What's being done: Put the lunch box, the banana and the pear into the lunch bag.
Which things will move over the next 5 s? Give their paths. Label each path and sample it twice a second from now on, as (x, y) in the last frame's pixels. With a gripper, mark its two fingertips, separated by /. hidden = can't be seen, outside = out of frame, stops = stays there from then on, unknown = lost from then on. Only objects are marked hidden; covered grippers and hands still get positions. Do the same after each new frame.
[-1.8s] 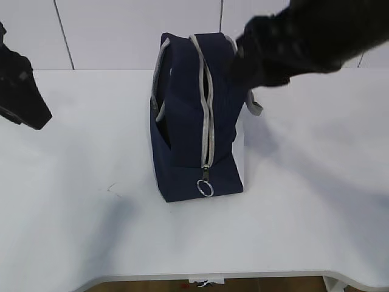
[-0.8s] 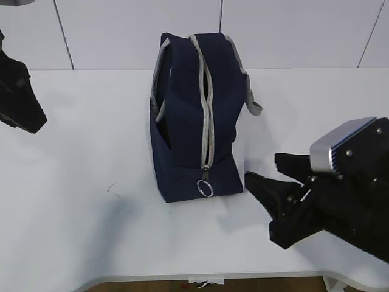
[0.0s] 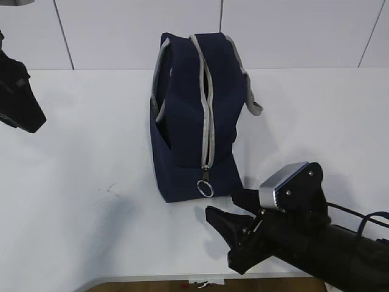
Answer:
navy and white lunch bag: (198, 117) (198, 117) (198, 117) (198, 117) (198, 117) (198, 117) (198, 117) (200, 113) (198, 106) (189, 99) (181, 96)
robot's left gripper: (22, 119)/(36, 124) (22, 119)/(36, 124) (22, 119)/(36, 124) (22, 119)/(36, 124) (22, 119)/(36, 124) (22, 119)/(36, 123) (39, 120)/(53, 122) (39, 120)/(54, 122) (45, 112)/(58, 116) (84, 107)/(95, 111) (112, 84)/(127, 88)
robot's right gripper: (211, 215)/(233, 198) (197, 202)/(219, 187) (191, 199)/(212, 184) (192, 202)/(209, 189) (195, 199)/(206, 191) (201, 195)/(201, 195) (210, 188)/(210, 188) (227, 162)/(227, 162) (219, 78)/(219, 78) (191, 38)/(191, 38) (176, 27)/(176, 27)

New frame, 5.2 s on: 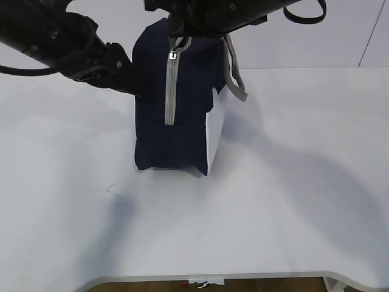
navy and white lunch bag: (180, 97) (179, 97) (175, 101) (171, 105) (168, 110) (163, 116) (157, 119) (154, 122) (148, 128) (143, 133) (143, 132)
robot's left gripper: (130, 84)/(145, 87) (145, 87)/(146, 88) (130, 95)/(130, 95) (121, 105)/(121, 105) (115, 111)/(115, 111) (106, 117)/(106, 117) (93, 113)/(93, 113) (96, 102)/(99, 105) (99, 43)/(116, 48) (130, 36)/(148, 35) (142, 46)/(158, 44)
robot's right gripper: (175, 28)/(175, 28) (174, 28)/(174, 28) (175, 28)/(175, 28) (196, 16)/(196, 16) outside (223, 13)/(223, 13) (227, 27)/(227, 27) (217, 36)/(217, 36) (202, 37)/(202, 37) (198, 39)/(198, 39) (198, 39)/(198, 39)

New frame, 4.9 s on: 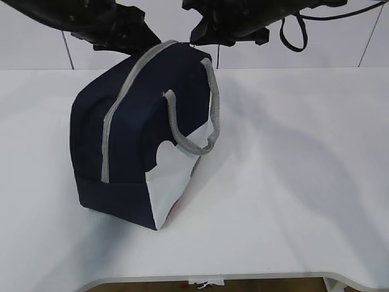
navy and white lunch bag: (143, 132) (143, 135) (145, 128) (144, 125) (142, 127) (139, 129) (138, 130) (137, 131) stops
robot's left gripper: (140, 47)/(156, 45) (154, 53)/(156, 53) (154, 32)/(155, 32) (151, 33)/(151, 34) (148, 39)/(148, 39) (144, 36)/(145, 36) (146, 34)/(146, 35) (146, 33)/(146, 33) (145, 33)/(146, 33) (146, 33)/(146, 33) (143, 35)/(143, 35)
robot's right gripper: (198, 39)/(198, 39) (198, 39)/(198, 39) (198, 36)/(198, 36) (202, 21)/(202, 21) (204, 43)/(204, 43) (209, 63)/(209, 63) (209, 83)/(209, 83) (208, 89)/(208, 89) (205, 88)/(207, 88) (200, 84)/(219, 88) (219, 68)/(239, 67)

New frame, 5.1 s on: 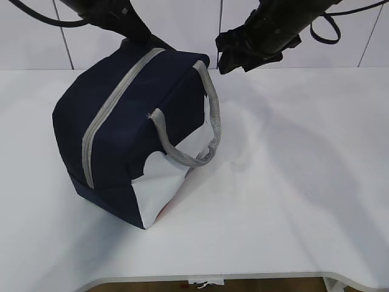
robot's left gripper: (142, 36)/(142, 36) (132, 34)/(145, 38) (86, 31)/(102, 36) (16, 7)/(37, 13) outside outside stops
robot's right gripper: (223, 70)/(244, 67) (242, 76)/(262, 71) (251, 67)/(273, 63) (309, 66)/(336, 59) outside outside outside stops

